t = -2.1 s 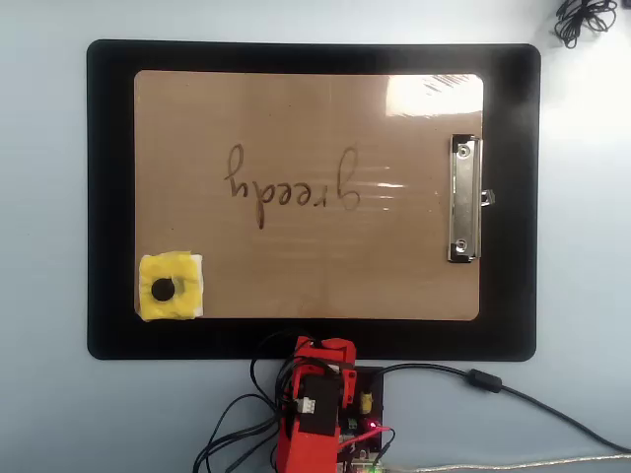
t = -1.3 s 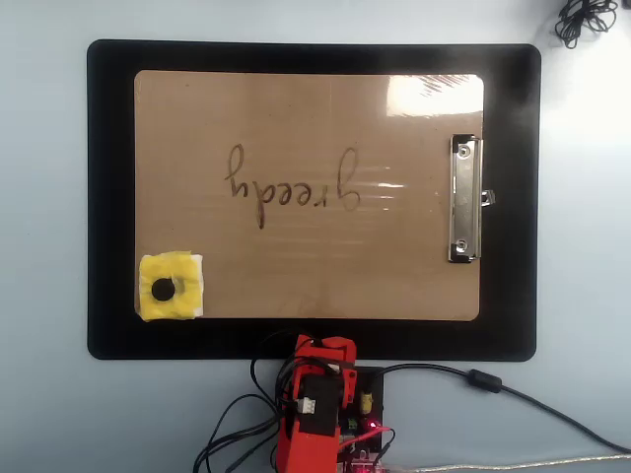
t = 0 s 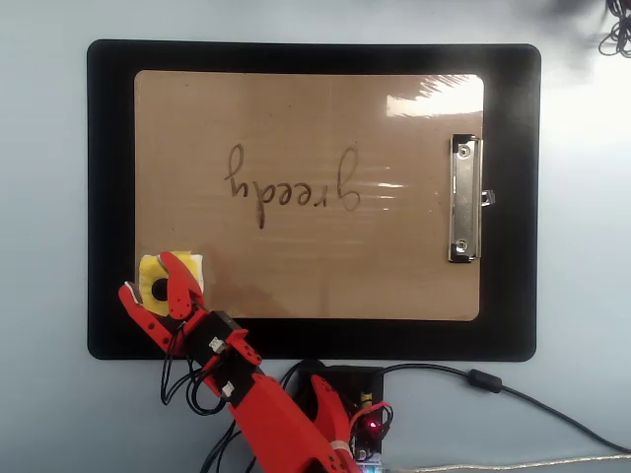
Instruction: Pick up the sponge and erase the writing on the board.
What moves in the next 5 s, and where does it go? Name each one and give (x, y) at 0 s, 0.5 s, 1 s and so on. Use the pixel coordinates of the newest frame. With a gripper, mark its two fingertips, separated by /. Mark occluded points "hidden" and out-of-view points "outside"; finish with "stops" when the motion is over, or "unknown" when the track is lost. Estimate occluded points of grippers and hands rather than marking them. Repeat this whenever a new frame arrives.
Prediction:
yellow sponge with black knob: (171, 286) (171, 286) (171, 286) (171, 286) (171, 287) (248, 256) (325, 225) (352, 218) (343, 227) (345, 213) (355, 184)
red robot gripper: (126, 284)/(162, 253) (139, 279)/(169, 249) (142, 284)/(168, 255) (144, 289)/(168, 260) (147, 294)/(168, 266) (228, 257)/(251, 241) (310, 220)/(334, 216) (341, 204)/(363, 205) (338, 205)/(355, 207) (342, 190)/(357, 192) (352, 160)/(367, 163)

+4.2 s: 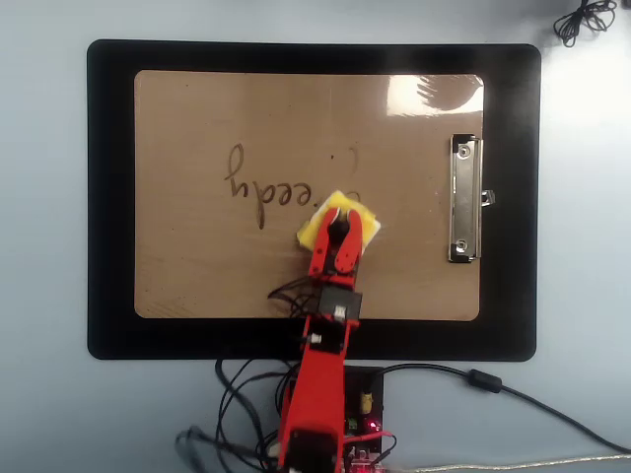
yellow sponge with black knob: (339, 231) (349, 202) (359, 173) (354, 167) (318, 211) (303, 219) (292, 187) (270, 185) (255, 196) (240, 184) (237, 227)
red robot gripper: (335, 208)/(351, 210) (346, 178)/(361, 181) (356, 148)/(371, 151) (351, 142)/(366, 145) (312, 188)/(329, 189) (295, 196)/(312, 196) (284, 163)/(300, 162) (259, 163)/(275, 160) (243, 173)/(259, 169) (224, 163)/(242, 158) (221, 206)/(238, 200)

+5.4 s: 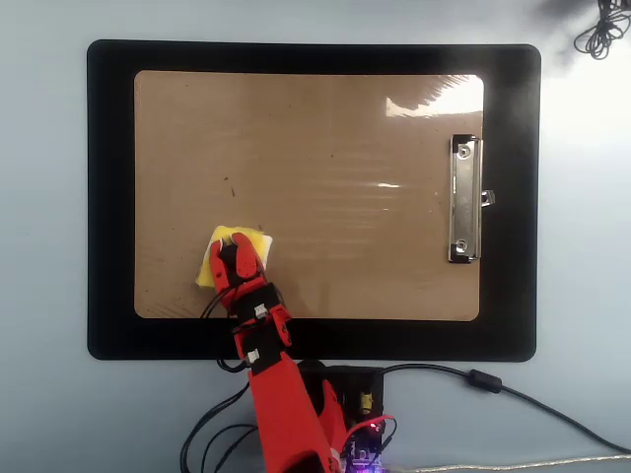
yellow sponge with black knob: (235, 261) (239, 204) (243, 185) (245, 221) (251, 252) (268, 263) (197, 285) (183, 274) stops
red robot gripper: (218, 241)/(236, 234) (223, 184)/(241, 178) (227, 164)/(245, 158) (230, 201)/(248, 195) (236, 232)/(254, 226) (251, 243)/(269, 236) (181, 265)/(198, 256) (165, 253)/(183, 244) (149, 253)/(185, 237) (213, 266)/(251, 256) (296, 282)/(332, 280)

